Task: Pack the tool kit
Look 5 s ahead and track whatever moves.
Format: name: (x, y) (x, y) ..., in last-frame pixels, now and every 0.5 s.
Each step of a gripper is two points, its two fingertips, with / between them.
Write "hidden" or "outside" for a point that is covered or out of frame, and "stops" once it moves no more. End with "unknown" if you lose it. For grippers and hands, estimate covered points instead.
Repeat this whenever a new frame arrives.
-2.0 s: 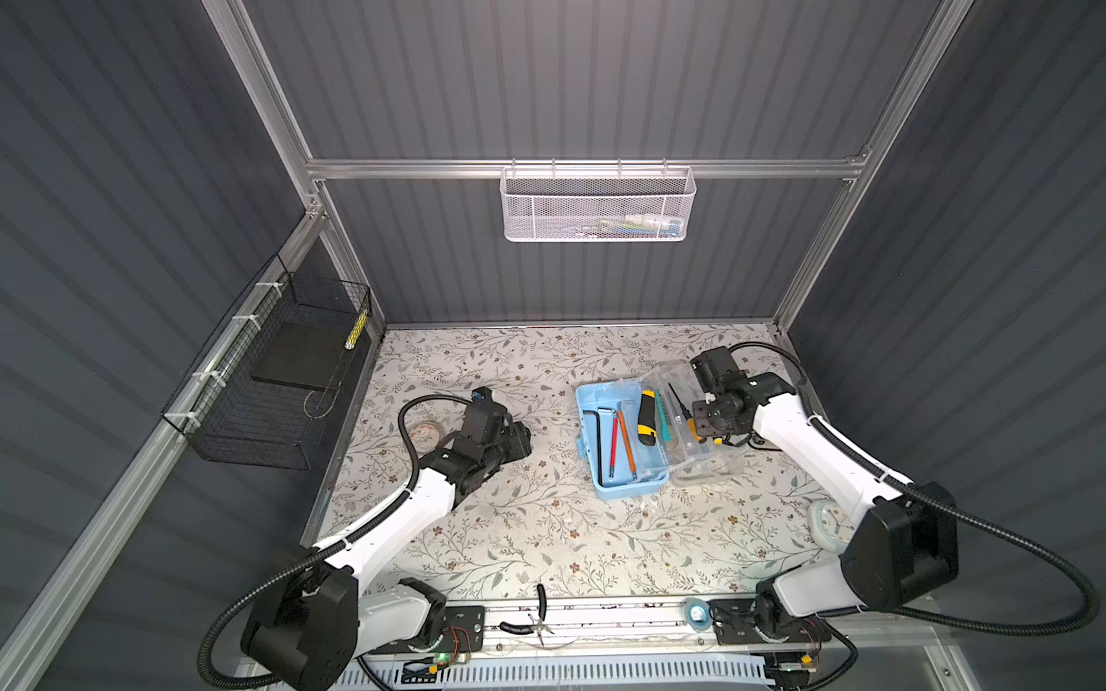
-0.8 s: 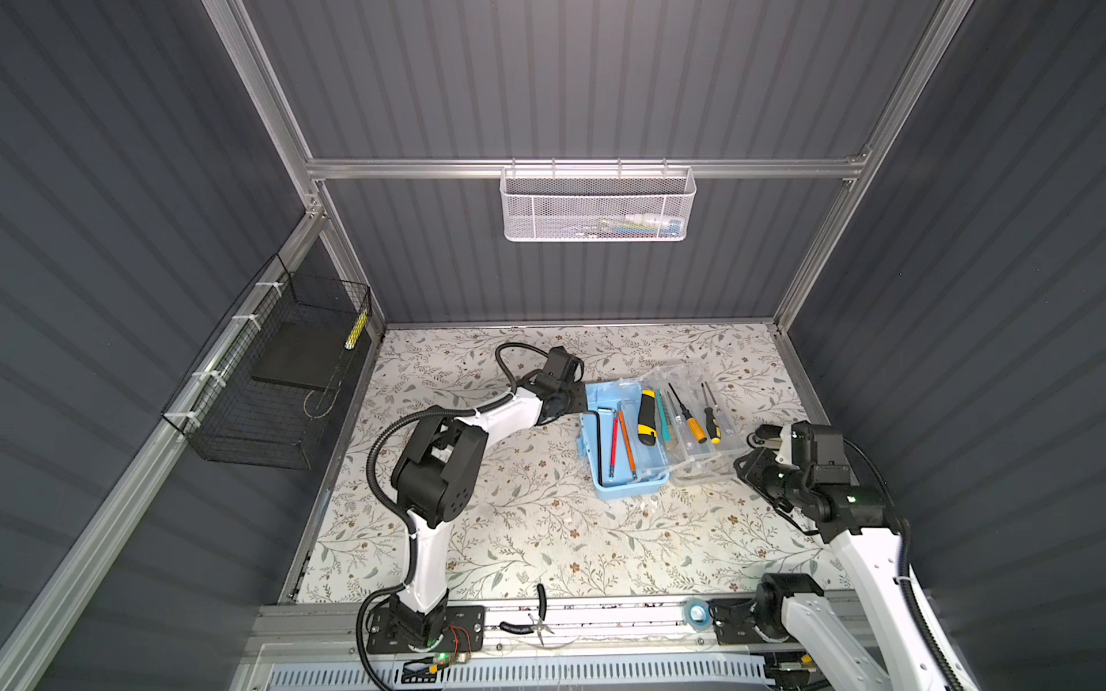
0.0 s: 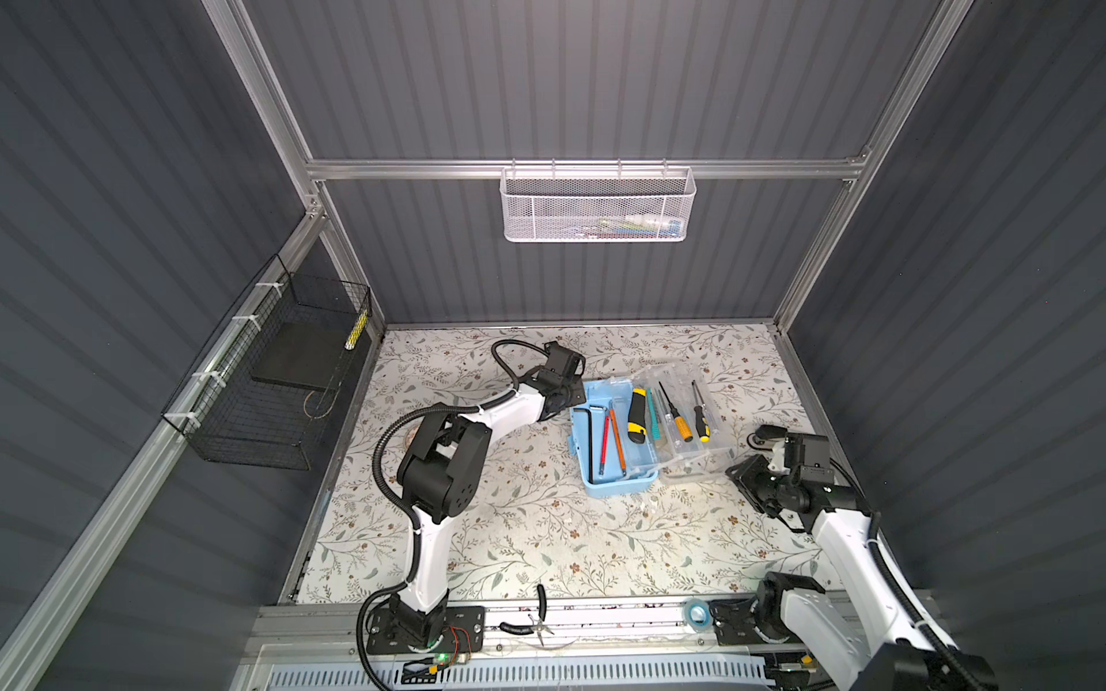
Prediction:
blue toolbox with clear lid: (646, 430) (639, 426) (636, 425) (633, 422) (630, 416) (622, 410) (604, 409) (598, 416) (603, 419) stops
robot's left gripper: (567, 391)/(570, 390) (557, 389)/(560, 388) (557, 389)/(560, 388) (556, 387)/(559, 386) (557, 387)/(560, 386) (557, 386)/(560, 385) (551, 381)/(554, 380) (554, 381)/(557, 380) (559, 385)/(562, 384) (546, 375)/(565, 368) (520, 408)/(553, 401)
robot's right gripper: (728, 471)/(739, 486) (719, 458)/(730, 471) (713, 458)/(721, 468) (713, 451)/(714, 452) (716, 436)/(718, 437) (693, 418)/(695, 418) (647, 412)/(650, 411) (616, 423)/(622, 421) (598, 414)/(611, 412) (601, 413)/(613, 410) (611, 406)/(625, 406)

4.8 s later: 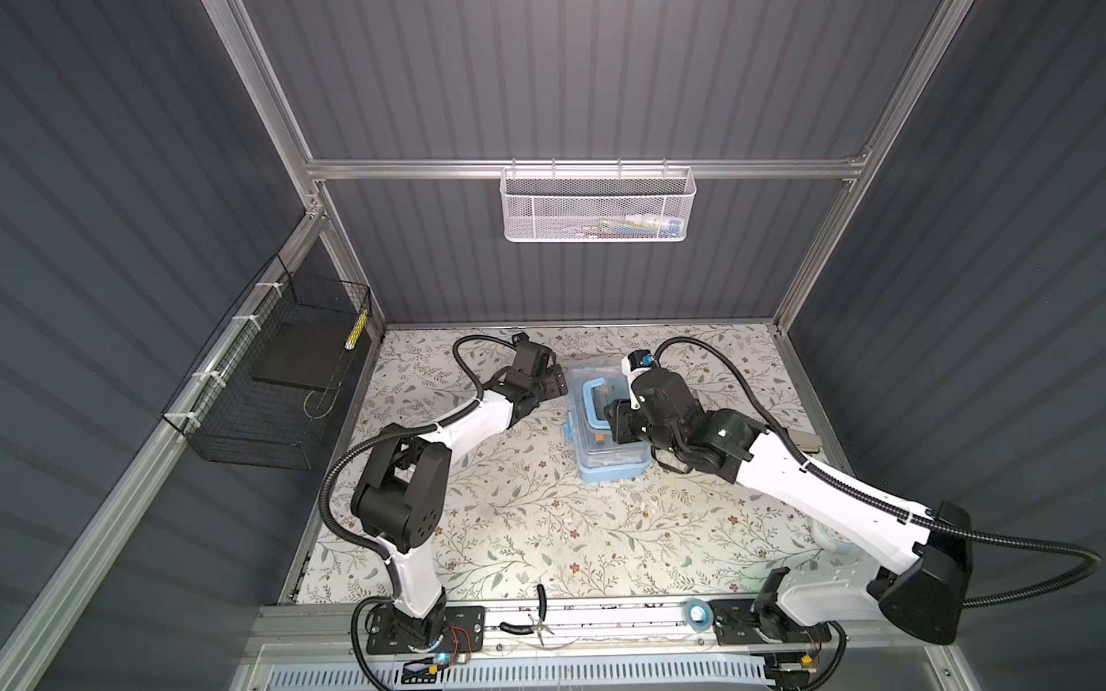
robot's left gripper: (529, 385)/(561, 377) (517, 435)/(550, 431) (535, 443)/(568, 447) (540, 441)/(571, 445) (542, 439)/(573, 443) (539, 434)/(571, 436) (537, 432)/(569, 434) (534, 428)/(566, 429) (537, 415)/(563, 416) (544, 417)/(563, 417) (547, 410)/(566, 409)

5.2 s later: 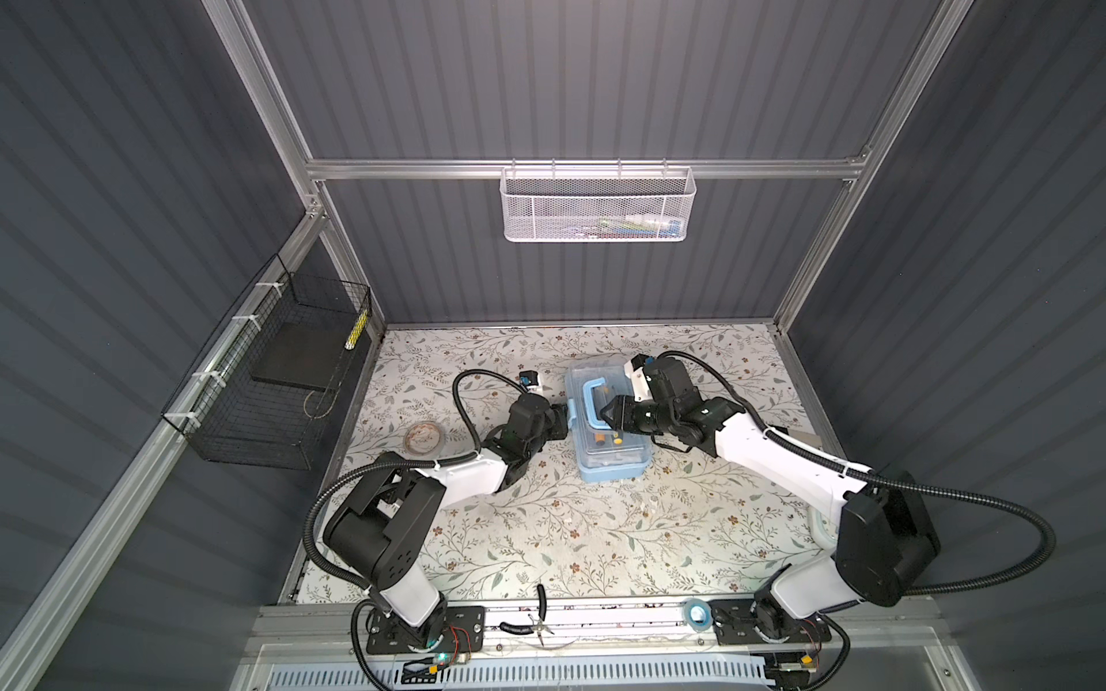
robot's left gripper: (549, 409)/(567, 407) (557, 407)/(570, 405) (563, 411)/(571, 410) (568, 412)/(572, 412) (571, 413)/(574, 413) (571, 415)/(574, 414) (567, 423)/(575, 421) (567, 426)/(577, 423) (563, 418)/(572, 414) (568, 412)/(576, 408) (567, 405)/(575, 397)
robot's right gripper: (601, 414)/(616, 415) (600, 415)/(615, 417) (600, 415)/(615, 417) (600, 417)/(615, 419) (599, 418)/(614, 420) (608, 412)/(623, 415) (623, 410)/(645, 416) (622, 411)/(640, 418) (617, 399)/(631, 407) (618, 387)/(629, 396) (625, 393)/(628, 402)

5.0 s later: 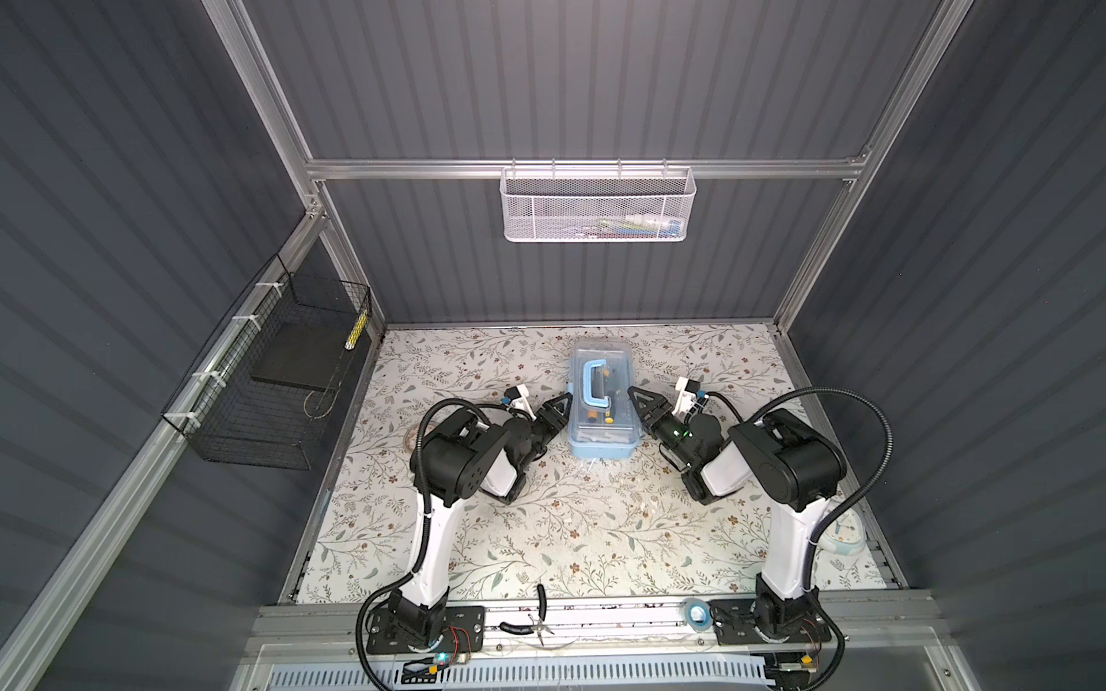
robot's left gripper: (567, 405)/(575, 397) (564, 405)/(572, 396) (558, 419)/(569, 407) (554, 425)/(568, 413) (554, 423)/(567, 413) (541, 418)/(555, 408) (545, 382)/(554, 378) (542, 405)/(548, 403) (554, 398)/(560, 396) (556, 398)/(561, 396) (562, 410)/(567, 407)
robot's right gripper: (625, 393)/(628, 402) (625, 405)/(628, 414) (622, 402)/(627, 414) (621, 402)/(629, 414) (621, 394)/(631, 407) (629, 392)/(641, 404) (648, 382)/(664, 392) (645, 391)/(662, 401) (629, 389)/(645, 398) (625, 380)/(639, 390) (623, 383)/(636, 394)

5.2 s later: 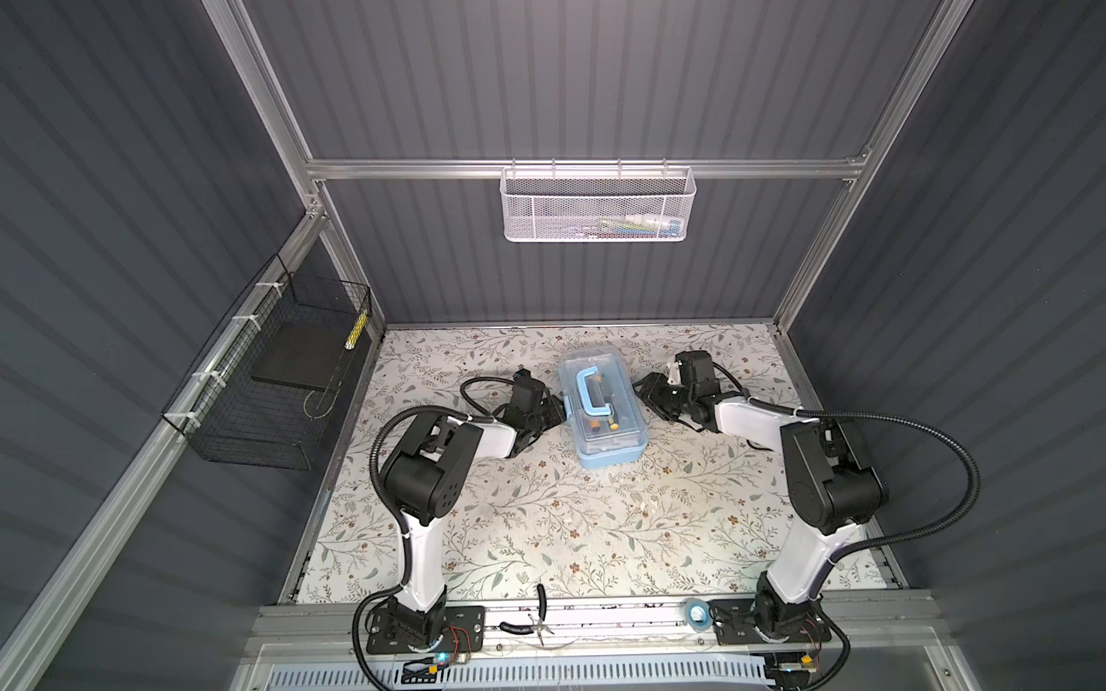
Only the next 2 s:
robot's left gripper: (555, 412)/(567, 406) (536, 408)/(568, 394) (478, 389)/(520, 386) (431, 413)/(473, 410) (420, 426)/(461, 420)
robot's right gripper: (628, 389)/(641, 401) (638, 400)/(656, 414) (669, 382)/(703, 391) (708, 399)/(754, 406) (728, 428)/(772, 437)

